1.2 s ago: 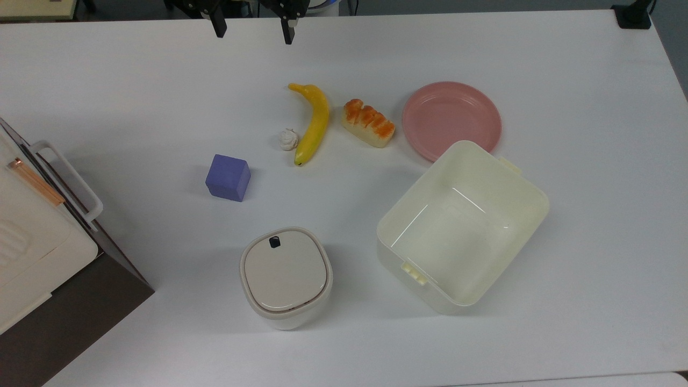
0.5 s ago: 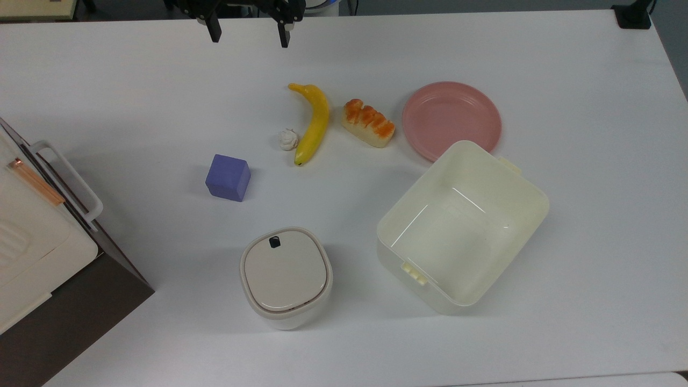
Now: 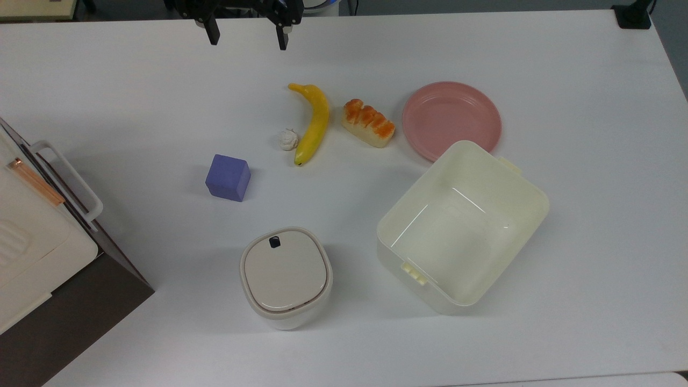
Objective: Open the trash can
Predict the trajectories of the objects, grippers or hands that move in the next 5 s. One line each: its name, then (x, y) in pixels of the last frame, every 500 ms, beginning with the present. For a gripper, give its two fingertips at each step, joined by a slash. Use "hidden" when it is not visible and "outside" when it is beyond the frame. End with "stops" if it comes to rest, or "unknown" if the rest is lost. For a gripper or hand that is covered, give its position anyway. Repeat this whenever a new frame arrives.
gripper: (219, 42)/(281, 47) (222, 52)/(285, 59) (232, 59)/(294, 67) (234, 69)/(285, 80) (247, 156)/(248, 157) (245, 185)/(245, 185) (279, 236)/(279, 237) (275, 239)/(275, 239) (269, 239)/(270, 239) (268, 238)/(268, 239) (261, 230)/(262, 231)

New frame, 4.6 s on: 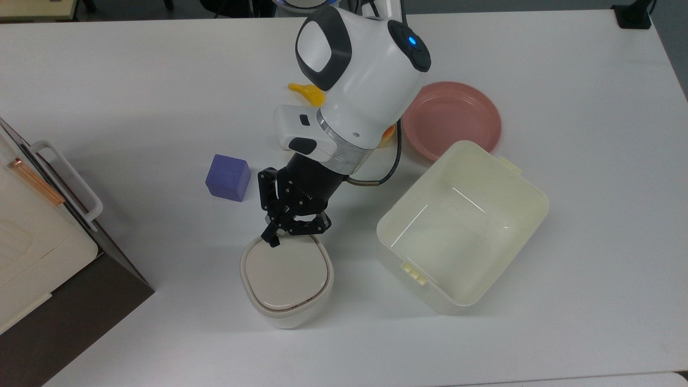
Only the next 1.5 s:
gripper: (268, 238)/(268, 239) (256, 221)/(256, 222) (253, 102)/(254, 103) (245, 56)/(281, 59)

